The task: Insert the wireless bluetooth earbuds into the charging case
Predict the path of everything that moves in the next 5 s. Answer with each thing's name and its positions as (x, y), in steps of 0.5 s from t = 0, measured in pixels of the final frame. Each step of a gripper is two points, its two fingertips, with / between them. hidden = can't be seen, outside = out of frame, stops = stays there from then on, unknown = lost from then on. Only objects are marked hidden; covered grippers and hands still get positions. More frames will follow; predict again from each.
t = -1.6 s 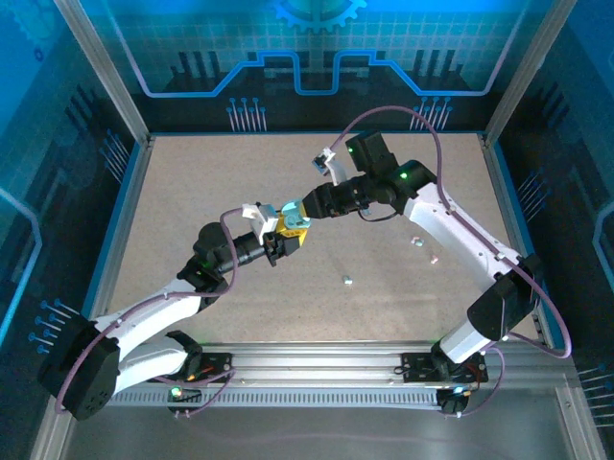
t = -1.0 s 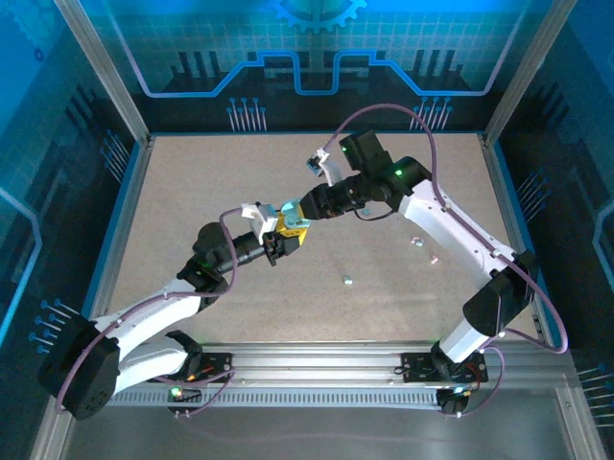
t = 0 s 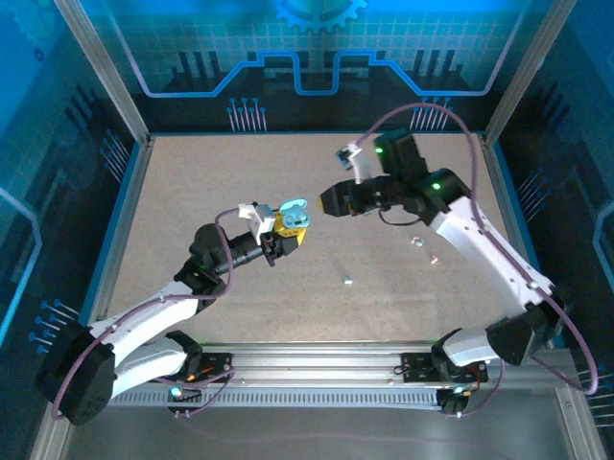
blue earbud: (299, 218) (296, 220) (294, 222) (295, 222) (295, 222) (295, 222) (295, 222) (295, 222) (294, 221) (300, 217) (311, 213)
blue earbud: (366, 212) (366, 212) (366, 212) (366, 212) (366, 212) (366, 212) (366, 212) (366, 213) (360, 209) (339, 198) (324, 199)
robot's left gripper: (296, 217)/(303, 227) (291, 216)/(298, 227) (291, 220)/(298, 231) (291, 220)/(298, 231) (291, 220)/(298, 231) (291, 220)/(298, 231) (291, 220)/(298, 231) (292, 220)/(299, 231) (291, 219)/(299, 229) (296, 216)/(303, 225) (310, 212)/(317, 223)
robot's right gripper: (319, 204)/(330, 201) (371, 201)/(382, 205) (355, 199)/(367, 198) (356, 211)/(366, 208) (360, 213)/(366, 211) (361, 216)/(367, 213) (359, 217)/(367, 214) (361, 216)/(367, 214) (358, 214)/(362, 214) (333, 187)/(335, 188) (319, 192)/(320, 194)

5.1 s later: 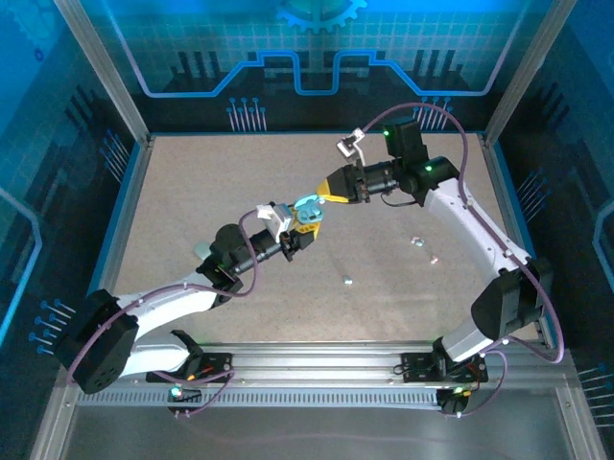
blue earbud: (321, 200) (314, 209) (308, 216) hidden hidden hidden (310, 215) hidden hidden (310, 216) hidden
robot's right gripper: (319, 193)/(320, 195) (309, 206)/(311, 207) (306, 210)/(310, 210) (303, 212)/(309, 210) (305, 211)/(312, 209) (305, 210)/(313, 208) (309, 210)/(313, 208) (310, 214)/(314, 213) (310, 214)/(316, 212) (316, 202)/(325, 199) (306, 189)/(321, 186)

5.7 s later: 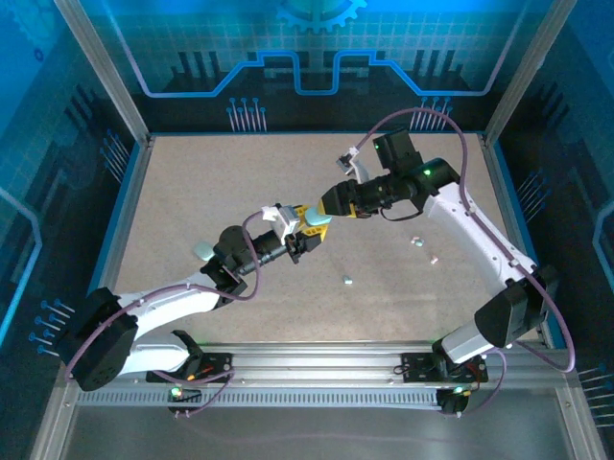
blue charging case: (318, 216) (322, 212) (332, 203) (341, 207) (340, 209) stops
mint green charging case: (203, 251) (203, 251) (203, 251) (203, 251) hidden hidden hidden (203, 251) (206, 250) (226, 252) (280, 264)
robot's left gripper: (318, 212)/(326, 223) (320, 209)/(328, 221) (315, 209)/(329, 228) (281, 211)/(302, 226) (248, 220)/(272, 226) (237, 225)/(262, 226) (215, 228)/(241, 222) (190, 254)/(210, 238) (199, 253)/(212, 241) (213, 252)/(222, 244) (279, 264)/(289, 257)
robot's right gripper: (319, 211)/(331, 213) (320, 211)/(323, 214) (333, 200)/(336, 204) (340, 210)/(345, 214) (333, 203)/(338, 206) (334, 207)/(344, 212) (341, 196)/(357, 201) (332, 202)/(349, 204) (334, 209)/(351, 210) (336, 216)/(354, 217) (348, 234)/(366, 236)

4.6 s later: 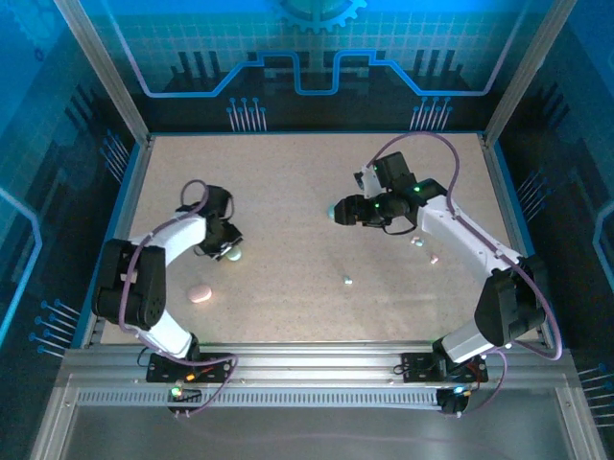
mint green charging case: (231, 252) (292, 267) (300, 276) (299, 274) (299, 274) (299, 274) (304, 261) (315, 235) (319, 232) (319, 226) (319, 220)
robot's left gripper: (225, 252)/(234, 244) (284, 267)/(295, 259) (292, 280)/(303, 267) (273, 268)/(294, 246) (211, 254)/(234, 233) (202, 245)/(228, 228) (223, 235)/(252, 227) (284, 222)/(303, 231) (307, 228)/(317, 232) (314, 223)/(317, 222) (312, 217)/(314, 215)
robot's right gripper: (337, 218)/(355, 219) (350, 236)/(368, 238) (351, 245)/(369, 247) (326, 262)/(342, 254) (302, 287)/(316, 269) (296, 284)/(307, 268) (300, 279)/(305, 269) (314, 245)/(318, 231) (316, 242)/(319, 228) (318, 235)/(324, 216) (324, 230)/(332, 208)

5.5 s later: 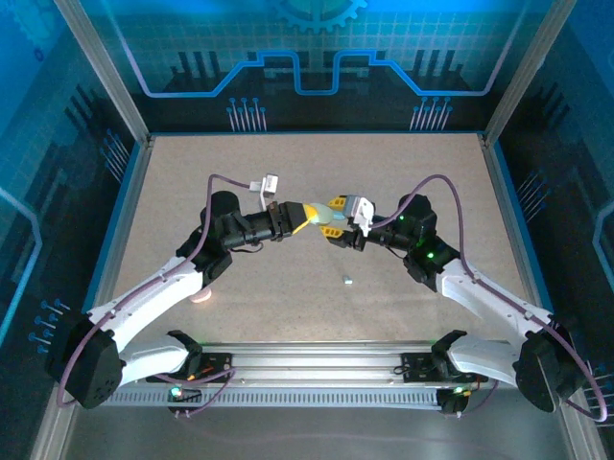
robot's left gripper: (313, 214)/(315, 212) (312, 215)/(316, 211) (308, 213)/(315, 229) (312, 217)/(316, 235) (313, 217)/(317, 233) (316, 219)/(319, 231) (314, 226)/(317, 238) stops
robot's right gripper: (321, 226)/(328, 206) (324, 223)/(327, 210) (320, 221)/(320, 209) (321, 228)/(320, 218) (322, 228)/(320, 217) (324, 229)/(322, 216) (326, 226)/(326, 209) (322, 219)/(324, 206) (321, 218)/(321, 214) (319, 217)/(320, 214) (319, 221)/(321, 209)

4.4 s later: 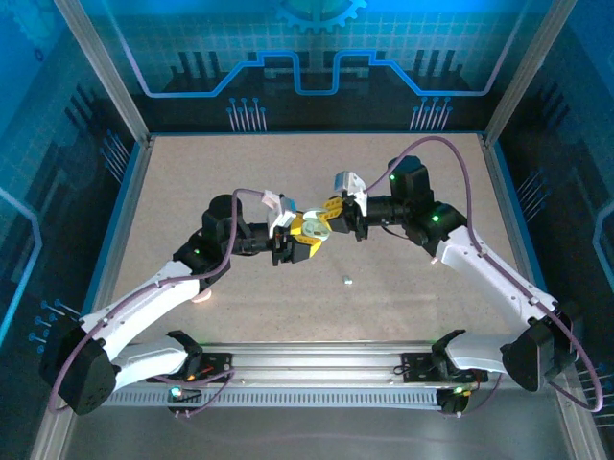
mint green charging case: (316, 225) (315, 223) (313, 220) (305, 212) (293, 210) (288, 210) stops
mint green earbud: (347, 280) (347, 280) (347, 280) (347, 280) (347, 280) (347, 280) (347, 280) (346, 279) (339, 268) (322, 231) (322, 223)
robot's left gripper: (317, 226)/(321, 241) (317, 227)/(320, 240) (313, 223)/(318, 235) (307, 216)/(312, 227) (291, 211)/(298, 223) stops
robot's right gripper: (320, 217)/(320, 214) (319, 220)/(320, 212) (352, 194)/(364, 179) (377, 236)/(389, 239) (352, 270)/(363, 268) (341, 276)/(352, 273) (342, 279)/(350, 277) (343, 279)/(349, 277) (333, 264)/(338, 263) (320, 224)/(321, 226) (320, 215)/(321, 217)

